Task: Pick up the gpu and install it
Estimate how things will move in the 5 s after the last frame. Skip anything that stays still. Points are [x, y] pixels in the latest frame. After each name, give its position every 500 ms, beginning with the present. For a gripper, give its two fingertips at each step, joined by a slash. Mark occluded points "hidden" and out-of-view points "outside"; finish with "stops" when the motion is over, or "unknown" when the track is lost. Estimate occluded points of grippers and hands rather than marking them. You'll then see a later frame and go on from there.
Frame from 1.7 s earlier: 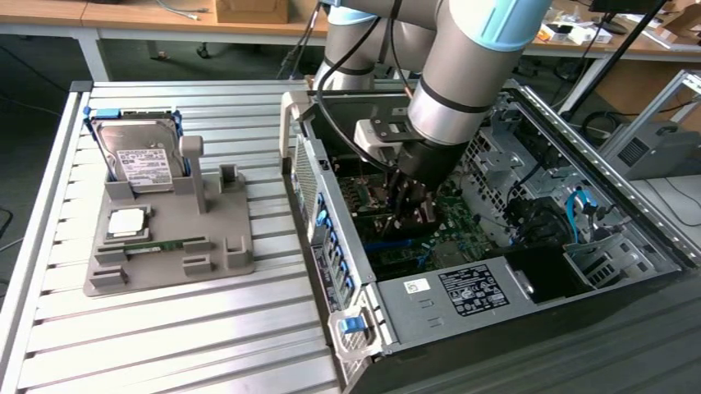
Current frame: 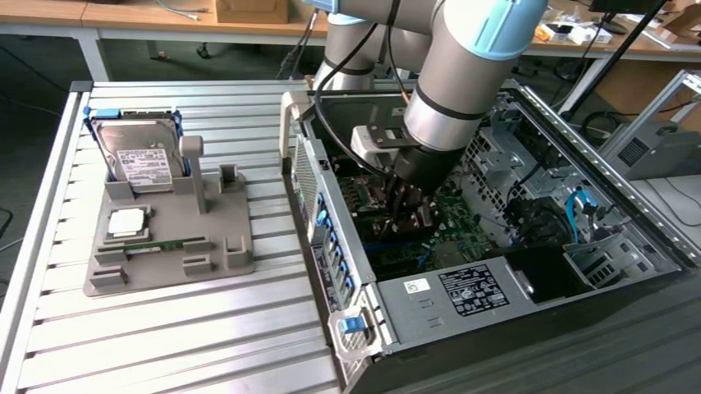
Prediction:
gripper: [386, 225]/[390, 235] [386, 225]/[390, 235] [387, 225]/[390, 235] [387, 225]/[391, 235] [390, 223]/[394, 233] [397, 222]/[401, 232] [400, 221]/[404, 231] [403, 221]/[407, 231] [403, 221]/[407, 231] [402, 221]/[405, 231] [395, 222]/[399, 232]

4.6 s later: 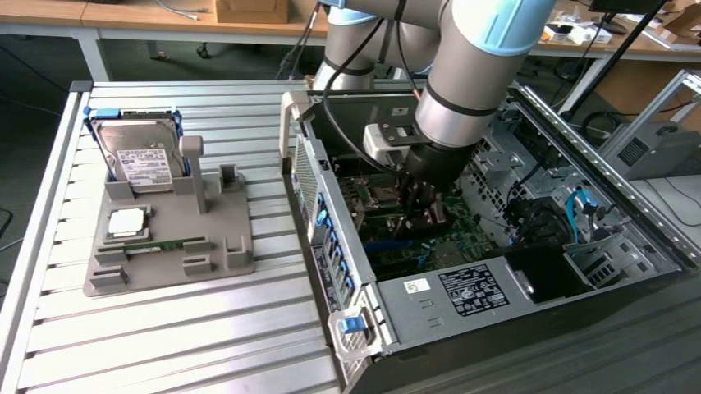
gripper: [401, 221]/[405, 231] [393, 222]/[397, 232] [389, 223]/[393, 233] stops

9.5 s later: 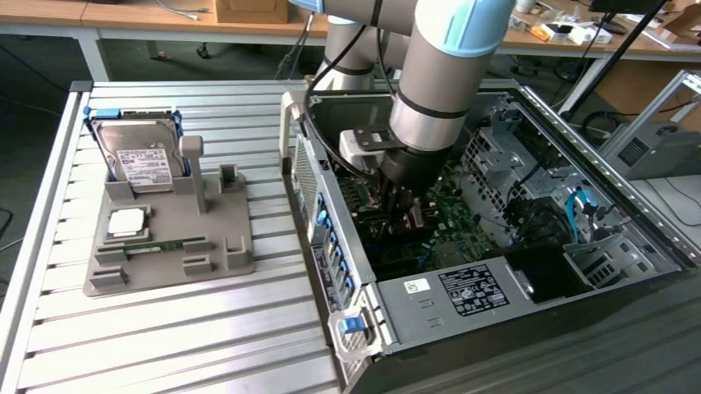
gripper: [385, 229]/[389, 239] [384, 230]/[388, 239] [384, 230]/[388, 239] [384, 228]/[389, 241] [383, 226]/[390, 243] [385, 222]/[392, 239] [388, 214]/[395, 232] [391, 207]/[398, 225] [395, 197]/[403, 215] [396, 199]/[402, 211] [401, 205]/[401, 205]

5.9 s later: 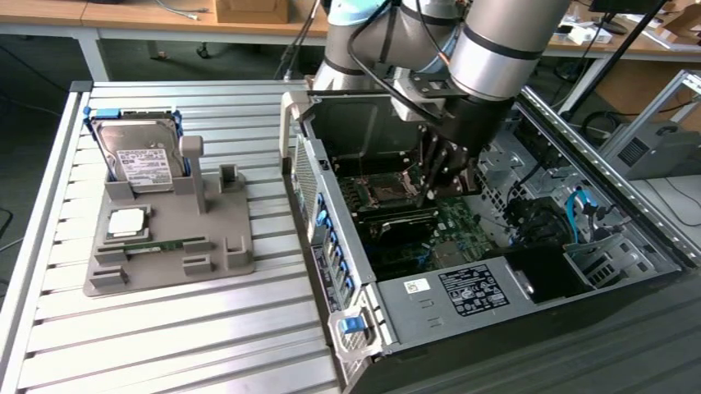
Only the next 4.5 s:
gripper: [423, 204]/[423, 205] [437, 203]/[437, 203] [447, 202]/[448, 202] [453, 201]/[453, 201] [453, 201]/[453, 201] [453, 201]/[453, 201] [443, 203]/[443, 203] [427, 206]/[427, 207] [409, 210]/[409, 210] [396, 212]/[396, 212]

